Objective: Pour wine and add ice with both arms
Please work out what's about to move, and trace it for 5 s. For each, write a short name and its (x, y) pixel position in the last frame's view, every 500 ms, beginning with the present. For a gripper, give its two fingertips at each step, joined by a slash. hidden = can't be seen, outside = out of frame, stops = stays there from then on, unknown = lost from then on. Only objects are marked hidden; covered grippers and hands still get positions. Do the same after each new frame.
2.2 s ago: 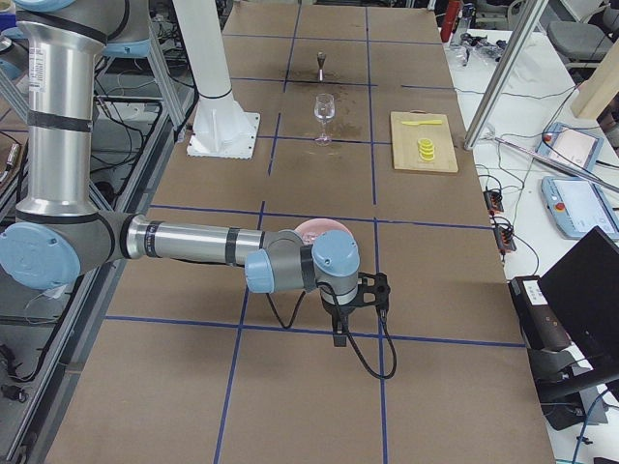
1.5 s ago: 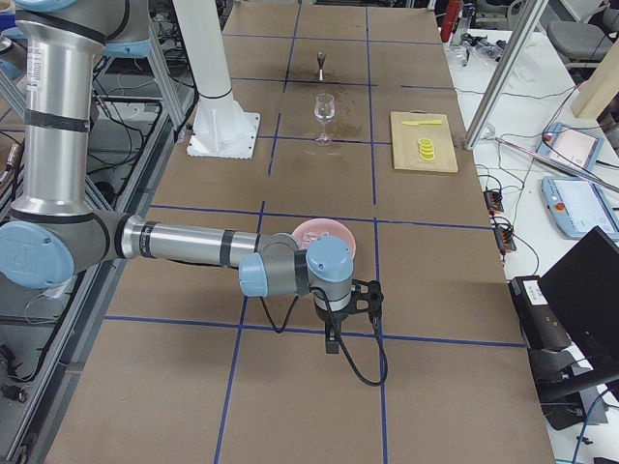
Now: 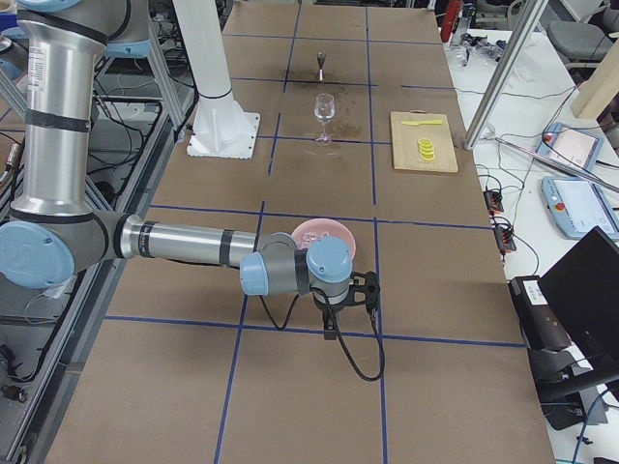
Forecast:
robot's left gripper: outside (359, 0)/(352, 5) (361, 18)/(355, 22) (352, 34)/(345, 39) (336, 41)/(329, 47) (323, 48)/(317, 55) (318, 54)/(314, 62) (318, 62)/(313, 70) (319, 68)/(315, 77) stops
robot's right gripper: (331, 297)/(331, 331) (331, 288)/(331, 322) (335, 278)/(337, 311) (337, 274)/(340, 306) stops

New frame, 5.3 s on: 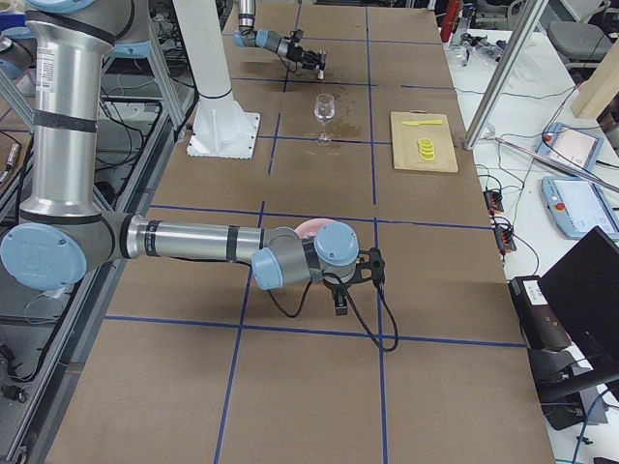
steel jigger: (321, 66) (322, 63) (322, 60) (323, 59) (324, 59) (325, 60) (327, 62) (331, 67) (334, 73) (335, 76) (335, 79)
robot's left gripper: (321, 70)/(320, 73) (321, 70)/(320, 72) (321, 68)/(320, 70) (321, 61)/(320, 63) (322, 63)/(320, 65) (324, 64)/(323, 67) (327, 69)/(326, 73) (332, 74)/(330, 79) (335, 79)/(333, 84) (336, 82)/(334, 87) (335, 85)/(334, 90)
robot's right gripper: (337, 274)/(340, 306) (338, 274)/(342, 306) (341, 272)/(345, 305) (345, 269)/(349, 300) (345, 268)/(350, 299) (348, 266)/(353, 297) stops

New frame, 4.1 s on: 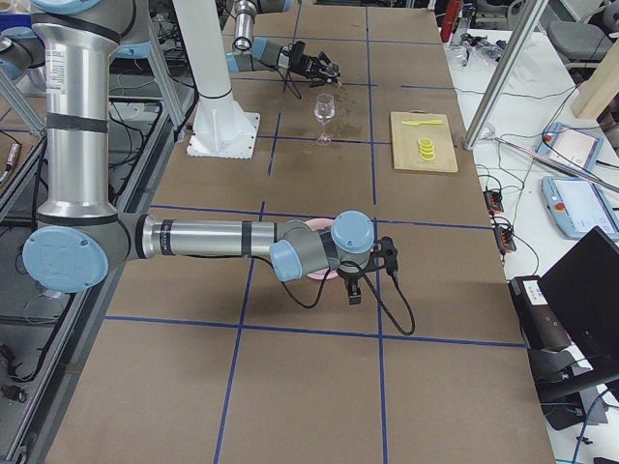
steel jigger: (335, 73) (335, 76) (336, 79) (336, 80) (336, 79) (337, 79) (336, 77) (335, 74) (335, 66) (336, 55) (336, 44)
robot's left gripper: (335, 80)/(334, 84) (336, 82)/(334, 88) (336, 85)/(334, 90) (336, 84)/(335, 89) (337, 83)/(336, 88) (338, 80)/(337, 85) (338, 80)/(337, 84) (337, 79)/(336, 83) (338, 66)/(337, 72) (338, 59)/(337, 64) (337, 55)/(336, 58)
robot's right gripper: (347, 264)/(353, 296) (347, 264)/(353, 296) (349, 263)/(355, 294) (351, 261)/(357, 292) (351, 261)/(357, 292) (351, 261)/(357, 292) (351, 261)/(357, 292) (351, 262)/(357, 293) (353, 257)/(357, 287) (352, 231)/(355, 258) (347, 223)/(351, 249)

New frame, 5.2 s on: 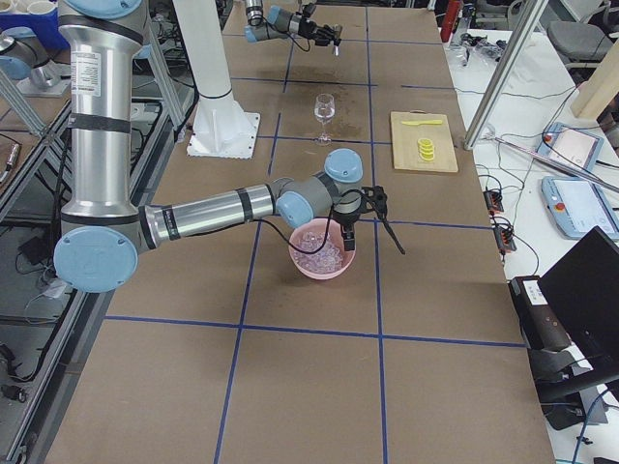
steel jigger: (337, 40) (336, 44) (336, 48) (334, 52) (332, 57) (329, 61) stops
robot's left gripper: (336, 48)/(335, 50) (335, 54)/(334, 56) (334, 57)/(333, 59) (330, 64)/(328, 66) (328, 67)/(327, 70) (328, 69)/(327, 71) (328, 69)/(326, 71) (328, 68)/(326, 72) (327, 65)/(321, 74) (321, 62)/(312, 71) (314, 57)/(304, 66)

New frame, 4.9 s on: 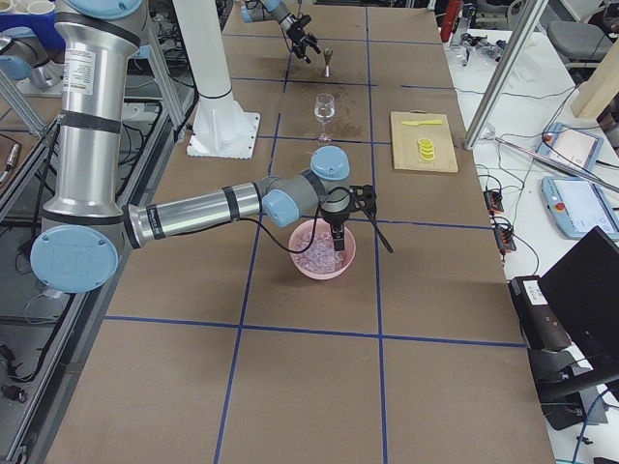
clear ice cube: (319, 258) (319, 258) (319, 258) (319, 258) (319, 258) (319, 258) (321, 246) (324, 228) (325, 181) (327, 133) (326, 103)
robot's left gripper: (315, 59)/(306, 68) (317, 47)/(308, 55) (343, 33)/(335, 43) (356, 23)/(349, 30) (357, 20)/(351, 25) (357, 19)/(350, 24) (357, 18)/(350, 23) (354, 17)/(347, 22) stops
robot's right gripper: (336, 222)/(339, 248) (333, 220)/(336, 247) (327, 218)/(330, 243) (325, 227)/(327, 251) (321, 233)/(320, 256) (319, 241)/(319, 259) (319, 247)/(319, 255) (325, 222)/(325, 228) (337, 174)/(337, 180) (335, 121)/(334, 127) (327, 96)/(326, 101)

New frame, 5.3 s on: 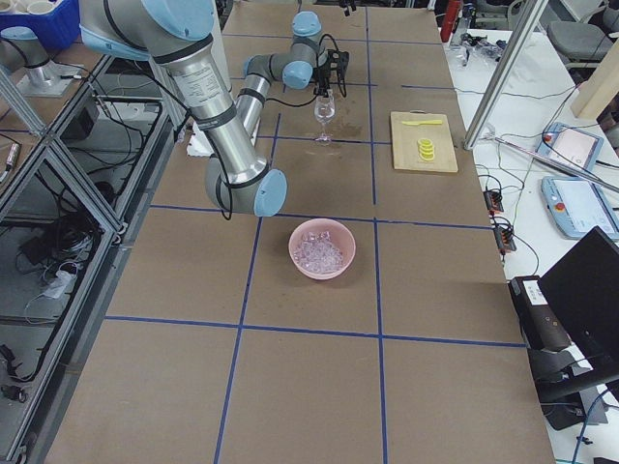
clear ice cube: (323, 97) (322, 98) (321, 100) (323, 107) (325, 114) hidden (325, 114) stops
robot's left gripper: (349, 17)/(343, 22) (349, 17)/(343, 22) (349, 17)/(343, 22) (349, 16)/(343, 21) (354, 7)/(348, 15) outside/(357, 5) outside outside outside outside outside
robot's right gripper: (327, 92)/(326, 97) (326, 91)/(324, 97) (325, 89)/(323, 100) (331, 91)/(326, 109) (348, 125)/(344, 145) (364, 171)/(363, 194) (371, 223)/(375, 250) (370, 263)/(377, 295) (367, 276)/(373, 309) (365, 286)/(371, 320) (370, 293)/(377, 327)

